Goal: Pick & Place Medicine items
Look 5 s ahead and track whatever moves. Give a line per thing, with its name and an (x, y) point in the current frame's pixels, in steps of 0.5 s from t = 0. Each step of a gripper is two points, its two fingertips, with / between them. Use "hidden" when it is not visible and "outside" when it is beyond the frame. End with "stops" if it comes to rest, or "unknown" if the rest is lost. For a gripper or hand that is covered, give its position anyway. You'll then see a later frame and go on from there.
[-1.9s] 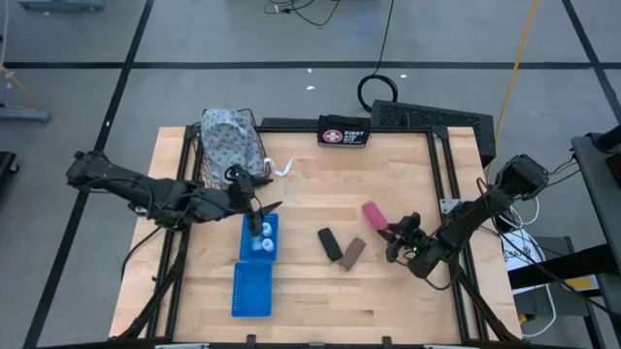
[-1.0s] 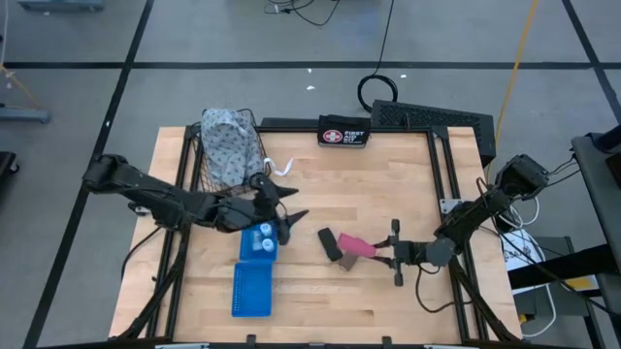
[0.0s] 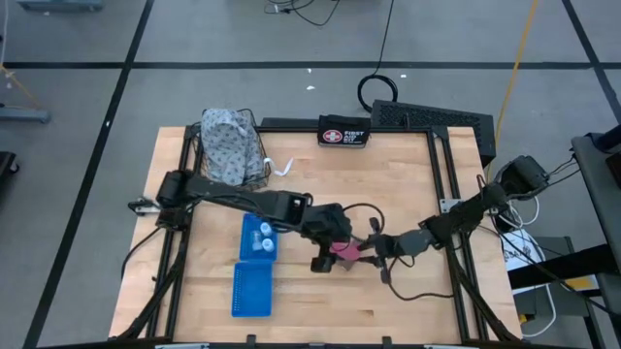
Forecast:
pink bandage roll: (343, 249) (343, 250) (341, 249) (345, 247) (310, 259) (274, 273) (251, 282) (249, 284) (252, 288) (256, 293) (259, 295)
robot's left gripper: (348, 238)/(345, 260) (344, 241)/(342, 261) (341, 241)/(340, 258) (340, 242)/(340, 247) (307, 259)/(310, 264) (266, 286)/(270, 290) (244, 282)/(248, 283) (245, 281)/(251, 281) (248, 283)/(259, 285) (252, 288)/(263, 290) (260, 287)/(272, 291)

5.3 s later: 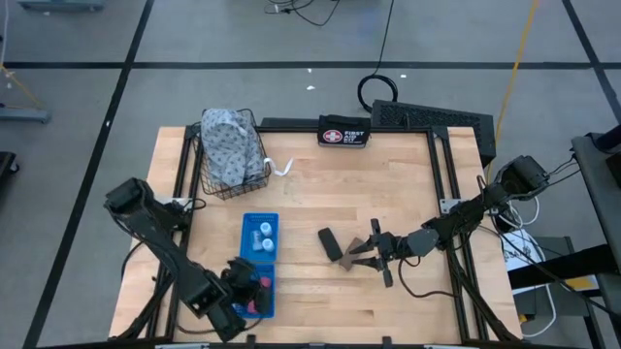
brown bandage roll: (352, 253) (352, 253) (352, 253) (352, 253) (349, 252) (345, 245) (343, 238) (344, 234) stops
robot's left gripper: (262, 284)/(273, 290) (277, 244)/(283, 259) (299, 207)/(303, 225) (284, 181)/(287, 196) stops
robot's right gripper: (350, 261)/(349, 254) (351, 261)/(350, 255) (351, 261)/(350, 254) (360, 253)/(358, 240) (358, 252)/(353, 237) (352, 252)/(349, 239) (358, 248)/(356, 236) (351, 241)/(353, 230) (350, 239)/(353, 229) (350, 238)/(353, 230) (350, 234)/(350, 232)

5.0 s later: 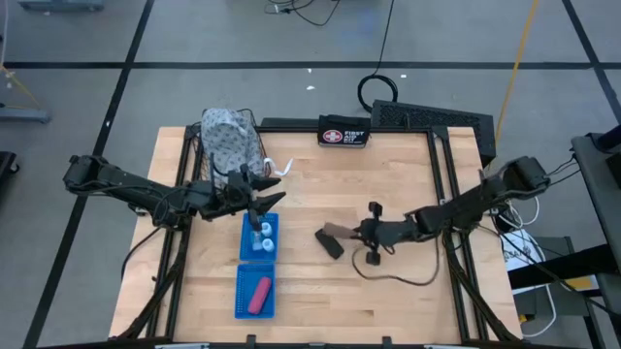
brown bandage roll: (340, 232) (345, 251) (342, 250) (342, 249) (338, 249) (337, 246) (343, 243) (356, 242) (362, 237) stops
robot's left gripper: (282, 180)/(285, 193) (287, 188)/(289, 198) (323, 216)/(326, 230) (343, 244)/(342, 264) (342, 232)/(344, 251) (333, 236)/(335, 253) (336, 240)/(336, 244) (358, 241)/(358, 245) (358, 235)/(358, 239) stops
robot's right gripper: (350, 235)/(350, 233) (356, 250)/(356, 248) (352, 249)/(352, 247) (350, 243)/(350, 241) (348, 248)/(347, 246) (347, 247)/(346, 245) (348, 249)/(347, 243) (359, 247)/(359, 236) (370, 246)/(369, 236) stops

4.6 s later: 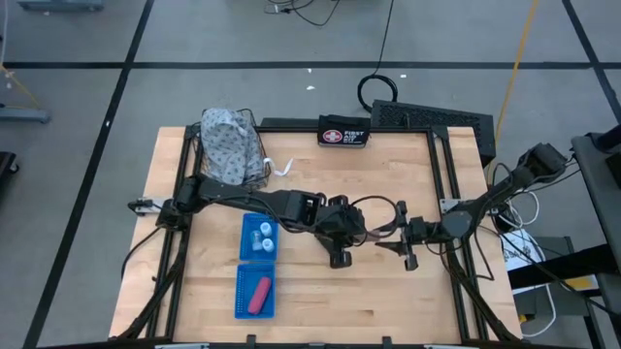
brown bandage roll: (362, 236) (362, 236) (360, 234) (357, 234) (353, 235) (343, 239) (343, 241) hidden hidden hidden hidden
robot's left gripper: (359, 234)/(359, 238) (359, 234)/(360, 238) (354, 233)/(354, 239) (346, 228)/(347, 234) (338, 228)/(339, 246) (338, 223)/(339, 242) (339, 232)/(339, 251) (338, 239)/(338, 247) (315, 234)/(317, 237) (261, 282)/(264, 283) (252, 289)/(255, 290)
robot's right gripper: (375, 243)/(373, 232) (373, 243)/(372, 234) (372, 238)/(372, 236) (370, 235)/(370, 234) (366, 236)/(366, 235) (355, 240)/(355, 239) (350, 243)/(350, 241) (350, 245)/(350, 242) (353, 253)/(351, 244) (353, 251)/(351, 242) (353, 248)/(352, 239)

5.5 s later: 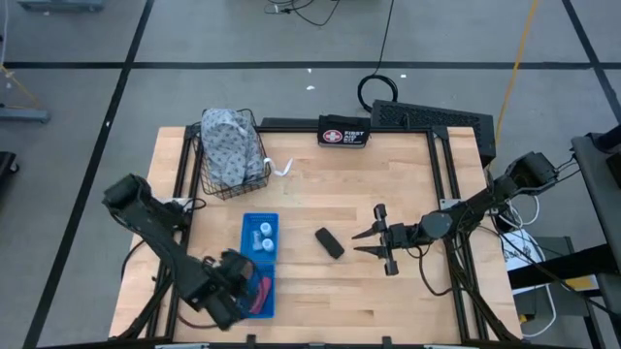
black bandage roll: (329, 242) (329, 242) (329, 242) (329, 242) (329, 242) (329, 242) (328, 243) (330, 241) (328, 263) stops
robot's left gripper: (243, 279)/(245, 281) (249, 285)/(252, 286) (252, 289)/(254, 291) (251, 287)/(261, 291) (257, 276)/(268, 282) (272, 236)/(279, 248) (277, 216)/(286, 229) (278, 213)/(287, 225) (280, 210)/(289, 220) (313, 240)/(315, 255) (329, 255)/(330, 271)
robot's right gripper: (353, 247)/(352, 240) (353, 247)/(352, 240) (353, 247)/(352, 240) (353, 247)/(352, 240) (353, 248)/(352, 241) (349, 242)/(349, 235) (332, 258)/(336, 242) (334, 248)/(338, 237) (334, 262)/(334, 259) stops

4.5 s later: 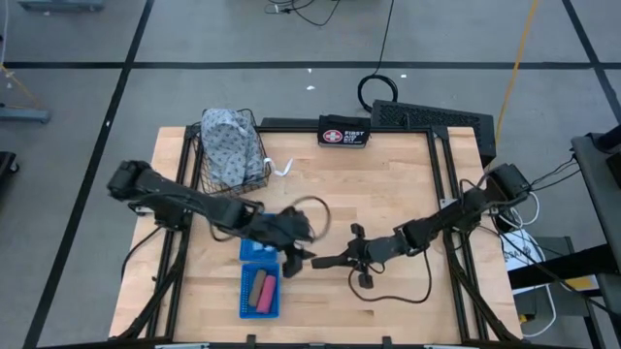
black bandage roll: (329, 262) (329, 261) (328, 260) (312, 267) (285, 280) (265, 290) (268, 291) stops
robot's left gripper: (313, 240)/(315, 255) (329, 255)/(330, 271) (327, 252)/(330, 266) (320, 259)/(321, 262) (272, 268)/(275, 270) (264, 292)/(266, 292) (260, 288)/(270, 290) (259, 278)/(272, 284) (252, 236)/(258, 255) (246, 209)/(253, 223) (250, 211)/(248, 226)
robot's right gripper: (337, 264)/(337, 261) (333, 262)/(333, 259) (332, 263)/(332, 260) (336, 265)/(334, 257) (341, 255)/(340, 246) (345, 262)/(343, 253) (345, 262)/(342, 253) (345, 263)/(343, 253) (383, 267)/(378, 257) (391, 266)/(386, 257) (400, 245)/(394, 237)

